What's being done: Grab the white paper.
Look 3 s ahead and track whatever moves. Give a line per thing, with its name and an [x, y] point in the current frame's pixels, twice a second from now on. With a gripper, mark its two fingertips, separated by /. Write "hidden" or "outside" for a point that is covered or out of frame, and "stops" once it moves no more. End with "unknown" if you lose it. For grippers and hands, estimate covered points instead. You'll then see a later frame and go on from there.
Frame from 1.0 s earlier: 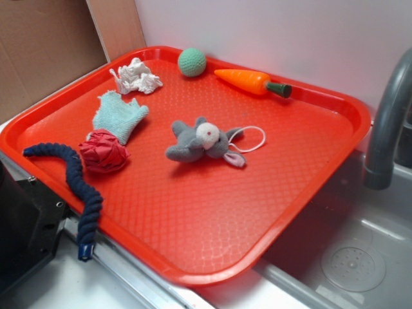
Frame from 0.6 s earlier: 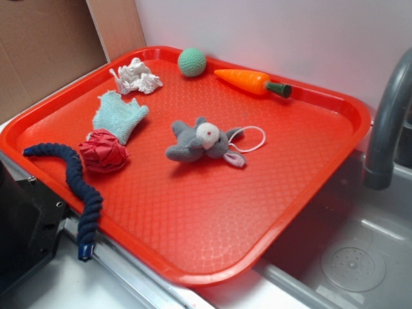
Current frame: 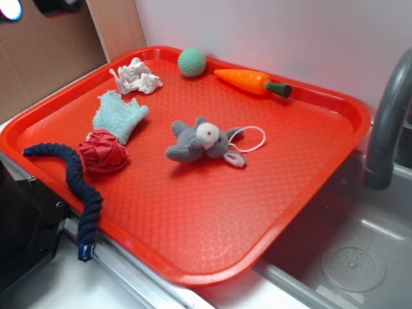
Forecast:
crumpled white paper: [136, 77] [136, 77] [136, 77] [136, 77] [132, 78] [134, 73] [130, 45]
robot's right gripper: [16, 19]/[64, 12] [66, 51]/[113, 39] [102, 76]/[143, 66] [118, 84]/[156, 77] [126, 83]/[143, 80] [130, 84]/[142, 83] [128, 53]/[140, 52]

